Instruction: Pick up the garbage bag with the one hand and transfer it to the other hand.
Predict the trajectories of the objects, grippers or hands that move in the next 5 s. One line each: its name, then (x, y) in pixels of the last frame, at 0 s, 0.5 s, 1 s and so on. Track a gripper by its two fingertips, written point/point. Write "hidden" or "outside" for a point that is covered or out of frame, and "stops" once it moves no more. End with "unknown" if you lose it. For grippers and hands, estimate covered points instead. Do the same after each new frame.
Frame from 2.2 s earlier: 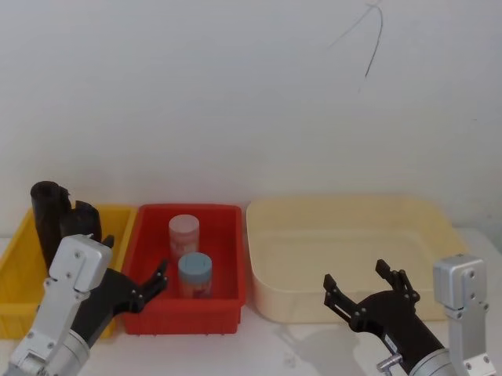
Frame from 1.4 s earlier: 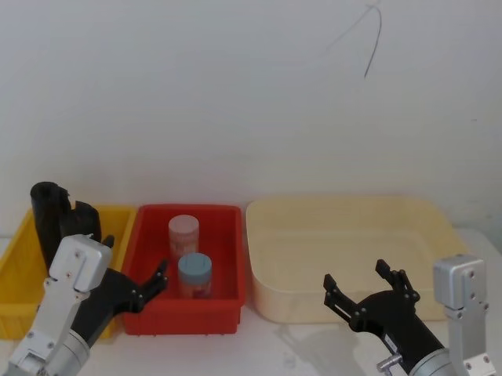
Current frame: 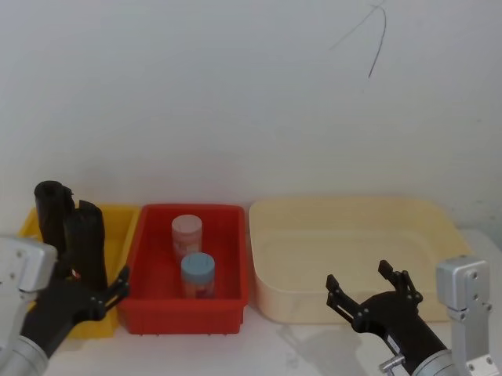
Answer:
black garbage bag roll: (85, 249) (88, 250) (91, 253) (95, 255) (95, 243) (95, 227) (101, 214) (120, 196) (157, 194) (194, 193) (226, 192)
robot's left gripper: (80, 250)/(133, 269) (47, 240)/(101, 255) (54, 236)/(105, 250) (96, 230)/(119, 240) (97, 212)/(120, 223) (96, 203)/(120, 214) (100, 184)/(124, 195) (123, 166)/(146, 178) (167, 161)/(189, 173) (211, 161)/(231, 174) (237, 162)/(256, 176)
robot's right gripper: (329, 276)/(380, 261) (329, 276)/(380, 261) (329, 276)/(379, 261) (329, 276)/(379, 261) (329, 276)/(380, 261) (329, 276)/(380, 261) (329, 276)/(379, 261) (327, 274)/(377, 258) (303, 258)/(350, 238) (265, 235)/(309, 212) (238, 242)/(279, 216)

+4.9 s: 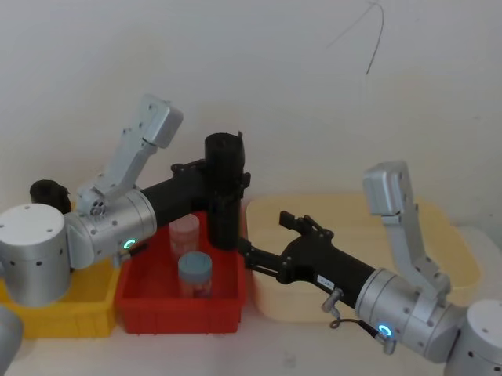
black garbage bag roll: (224, 191) (234, 195) (244, 198) (253, 202) (258, 202) (260, 202) (260, 202) (262, 205) (267, 208) (271, 210) (275, 208)
robot's left gripper: (234, 163)/(253, 177) (244, 159)/(263, 174) (254, 166)/(272, 181) (266, 176)/(283, 191) (275, 173)/(292, 188) (277, 173)/(294, 188) (274, 174)/(291, 188) (277, 176)/(293, 189) (284, 180)/(301, 193) (287, 182)/(303, 195) (287, 181)/(307, 197)
robot's right gripper: (241, 240)/(282, 214) (234, 253)/(274, 228) (230, 248)/(270, 224) (223, 240)/(263, 218) (222, 243)/(262, 222) (229, 248)/(268, 227) (246, 246)/(286, 227) (248, 241)/(288, 226) (243, 239)/(283, 224) (243, 236)/(273, 225) (248, 233)/(267, 227)

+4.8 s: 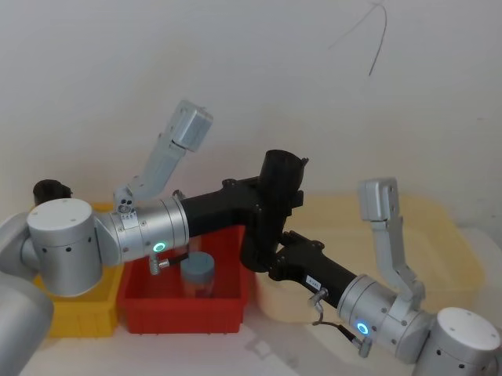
black garbage bag roll: (271, 211) (280, 203) (291, 197) (306, 192) (322, 186) (338, 180) (323, 235) (319, 248) stops
robot's left gripper: (288, 182)/(304, 196) (283, 178)/(310, 201) (271, 177)/(303, 203) (243, 170)/(276, 190) (196, 170)/(231, 182) (155, 186)/(193, 193) (140, 196)/(180, 200) (135, 199)/(175, 203) stops
robot's right gripper: (247, 234)/(267, 227) (252, 228)/(271, 222) (268, 216)/(287, 211) (283, 218)/(302, 213) (302, 213)/(321, 208) (318, 199)/(337, 195) (321, 189)/(354, 183) (315, 164)/(357, 153) (279, 157)/(321, 138) (217, 192)/(257, 163) (197, 208)/(237, 178)

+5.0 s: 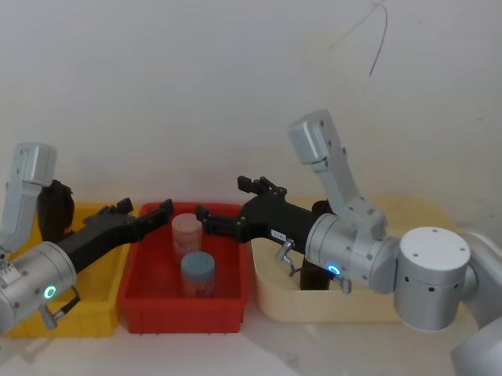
robot's right gripper: (197, 208)/(237, 178) (198, 223)/(238, 195) (192, 247)/(231, 217) (189, 250)/(227, 222) (187, 253)/(226, 227) (182, 256)/(220, 231) (174, 266)/(213, 241) (168, 273)/(207, 248) (164, 275)/(203, 249) (164, 278)/(201, 251) (171, 274)/(198, 252)

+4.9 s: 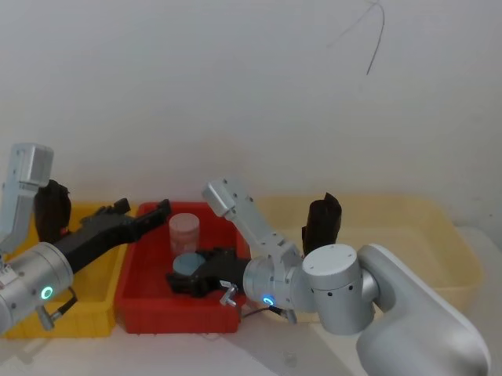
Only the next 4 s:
black garbage bag roll: (320, 248) (320, 248) (320, 248) (320, 248) (325, 246) (334, 245) (378, 278) stops
toothpick jar with blue lid: (191, 278) (196, 271) (231, 235) (273, 191) (310, 186) (335, 187) (331, 244) (341, 234) hidden
robot's left gripper: (134, 200)/(174, 204) (134, 200)/(174, 204) (134, 200)/(174, 204) (134, 200)/(174, 204) (134, 200)/(174, 204) (134, 200)/(174, 204) (134, 200)/(174, 204) (135, 199)/(175, 203) (157, 197)/(193, 203)
robot's right gripper: (169, 276)/(199, 252) (177, 267)/(201, 248) (201, 221)/(228, 205) (255, 168)/(285, 157) (299, 168)/(328, 159) (324, 170)/(353, 162) (317, 171)/(353, 159) (279, 174)/(321, 156) (235, 191)/(278, 168)

